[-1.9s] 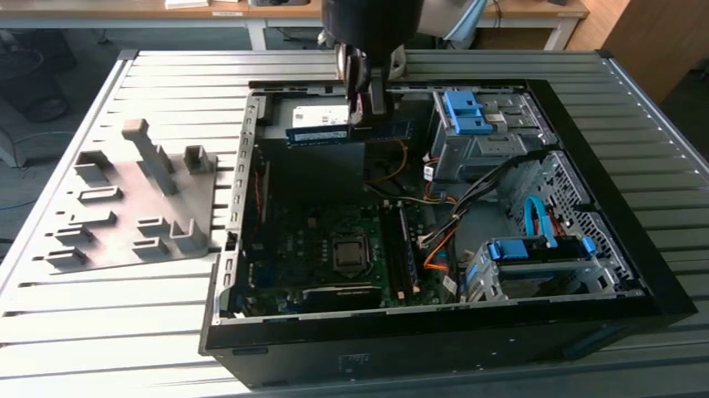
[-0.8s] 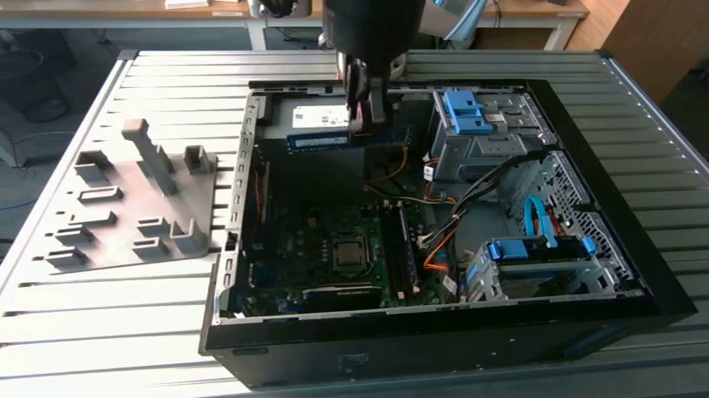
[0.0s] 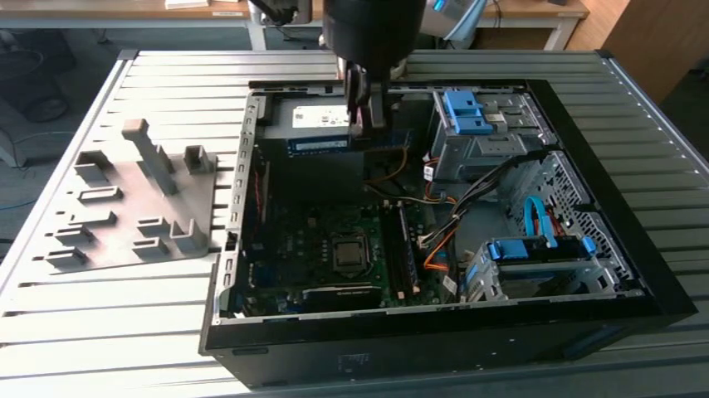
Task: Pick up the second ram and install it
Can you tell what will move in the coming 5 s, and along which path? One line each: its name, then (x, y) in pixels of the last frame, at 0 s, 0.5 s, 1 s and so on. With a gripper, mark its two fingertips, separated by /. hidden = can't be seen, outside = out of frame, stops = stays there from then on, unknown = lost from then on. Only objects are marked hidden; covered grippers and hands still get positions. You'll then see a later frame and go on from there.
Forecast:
blue RAM stick: (349, 143) (349, 146) (351, 151) (361, 158) (370, 165) (374, 179) (375, 186) (378, 191) (383, 195) stops
gripper: (357, 143)/(357, 146) (357, 146)/(357, 149) (357, 150)/(358, 153) (364, 158)/(364, 161) (377, 163)/(378, 166) (380, 176)/(380, 179) (380, 188)/(381, 192) (381, 193)/(381, 196) (386, 196)/(386, 199) stops

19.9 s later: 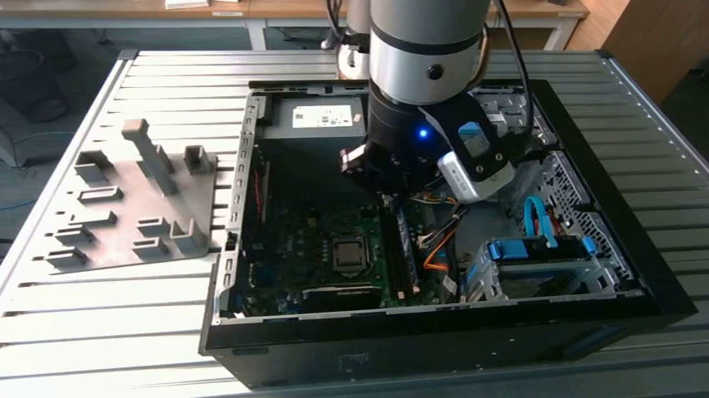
blue RAM stick: (393, 200) (388, 204) (386, 206) (386, 207) (386, 208) (386, 209) (387, 211) (387, 214) (388, 218) (389, 222) (391, 226)
gripper: (402, 207)/(398, 207) (392, 208)/(388, 208) (390, 209)/(386, 209) (390, 209)/(387, 209) (391, 209)/(387, 209) (391, 211)/(388, 211) (391, 212)/(388, 212) (391, 216)/(387, 216) (391, 220)/(387, 220) (395, 223)/(391, 224) (395, 228)/(392, 228)

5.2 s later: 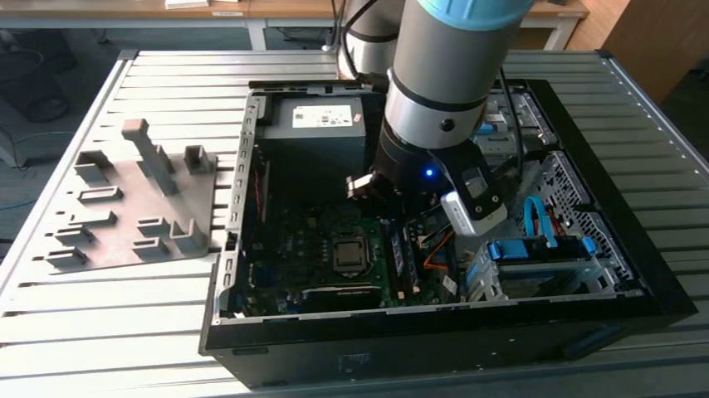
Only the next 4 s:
blue RAM stick: (391, 228) (391, 230) (391, 231) (391, 233) (391, 234) (391, 236) (390, 238) stops

